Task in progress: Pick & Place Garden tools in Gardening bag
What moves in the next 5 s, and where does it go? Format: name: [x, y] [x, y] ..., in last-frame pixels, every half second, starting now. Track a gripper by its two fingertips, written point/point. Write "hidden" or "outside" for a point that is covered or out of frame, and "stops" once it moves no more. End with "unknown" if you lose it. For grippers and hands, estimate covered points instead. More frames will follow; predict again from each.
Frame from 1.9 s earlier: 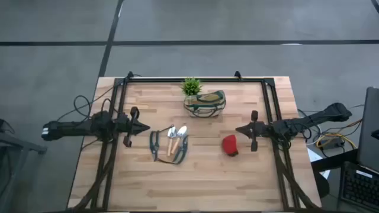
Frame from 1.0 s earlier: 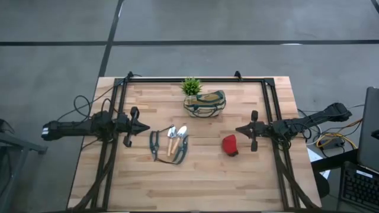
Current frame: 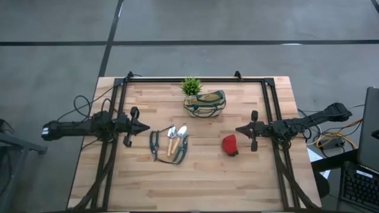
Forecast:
robot's right gripper: [235, 130]/[235, 130] [235, 130]/[235, 130] [241, 118]/[241, 118] [220, 116]/[220, 116] [210, 110]/[211, 104] [209, 103]/[209, 98] [211, 97]/[212, 93] [211, 90]/[212, 86] [214, 84]/[216, 81] [217, 85]/[219, 82] [213, 88]/[216, 84]

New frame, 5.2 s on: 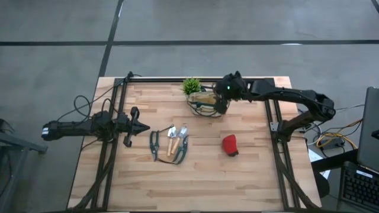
red rolled gloves: [230, 146] [230, 146] [230, 146] [229, 146] [226, 146] [216, 135] [210, 111] [209, 99] [210, 98] [209, 100] [207, 101]
robot's right gripper: [214, 98]/[216, 93] [225, 131]/[227, 124] [230, 145]/[235, 136] [228, 150]/[232, 141] [226, 147]/[228, 142] [217, 139]/[217, 137] [212, 108]/[212, 107] [211, 95]/[211, 94] [214, 92]/[213, 91] [213, 102]/[212, 101] [211, 103]/[210, 100]

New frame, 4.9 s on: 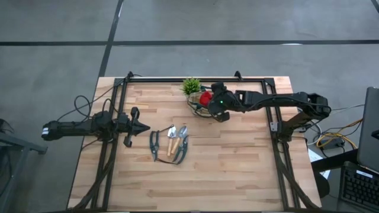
robot's left gripper: [150, 129]/[150, 129] [150, 129]/[150, 129] [150, 129]/[150, 129] [150, 129]/[150, 129] [150, 129]/[150, 129] [151, 129]/[151, 129] [151, 130]/[151, 130] [151, 130]/[151, 130] [151, 130]/[151, 130] [151, 120]/[151, 120] [155, 132]/[155, 132]
robot's right gripper: [210, 102]/[210, 100] [209, 101]/[208, 93] [201, 113]/[200, 105] [197, 132]/[195, 123] [189, 149]/[187, 140] [194, 151]/[192, 144] [216, 140]/[216, 138] [232, 134]/[232, 134] [232, 139]/[232, 139] [231, 140]/[231, 139] [228, 140]/[228, 140]

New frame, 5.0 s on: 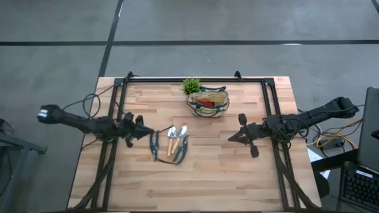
dark green pruning shears: [181, 150] [181, 150] [181, 150] [181, 150] [181, 150] [181, 150] [183, 150] [187, 151] [191, 151] [196, 148] [197, 150]
robot's left gripper: [155, 132]/[155, 132] [159, 149]/[159, 149] [165, 158]/[165, 162] [163, 163]/[163, 167] [162, 160]/[162, 165] [162, 159]/[161, 163] [164, 161]/[163, 163] [172, 165]/[172, 165] [186, 161]/[186, 161] [192, 154]/[192, 154] [194, 154]/[194, 155]
robot's right gripper: [228, 140]/[228, 140] [225, 142]/[225, 142] [225, 142]/[225, 142] [225, 143]/[225, 143] [224, 143]/[224, 143] [224, 142]/[224, 142] [224, 142]/[224, 142] [225, 144]/[225, 144] [222, 146]/[222, 146] [210, 153]/[209, 152] [200, 155]/[199, 148]

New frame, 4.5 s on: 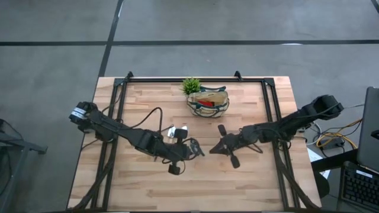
dark green pruning shears: [196, 148] [197, 150] [198, 152] [200, 152] [211, 150] [223, 129] [229, 115] [233, 103] [238, 92] [231, 87] [228, 87]
robot's left gripper: [192, 154]/[192, 154] [194, 154]/[194, 155] [195, 154]/[195, 155] [197, 154]/[197, 155] [200, 146]/[199, 149] [208, 144]/[208, 148] [209, 137]/[210, 142] stops
robot's right gripper: [210, 153]/[209, 152] [200, 155]/[199, 148] [199, 154]/[198, 149] [199, 152]/[199, 152] [207, 143]/[207, 143] [224, 122]/[224, 121] [240, 96]/[240, 96] [243, 85]/[243, 85] [242, 80]/[242, 79] [233, 81]/[233, 81] [228, 82]/[228, 82]

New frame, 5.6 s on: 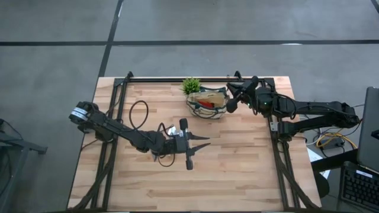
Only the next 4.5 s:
dark green pruning shears: [228, 89] [227, 91] [226, 96] [229, 99] [230, 99] [228, 99] [226, 102] [225, 104] [226, 105] [224, 108]
robot's right gripper: [227, 85]/[227, 85] [225, 86]/[225, 86] [227, 87]/[227, 87] [235, 86]/[235, 86] [239, 85]/[239, 85] [232, 92]/[232, 92] [226, 94]/[226, 94] [225, 96]/[225, 96] [222, 98]/[224, 95] [217, 109]/[220, 103]

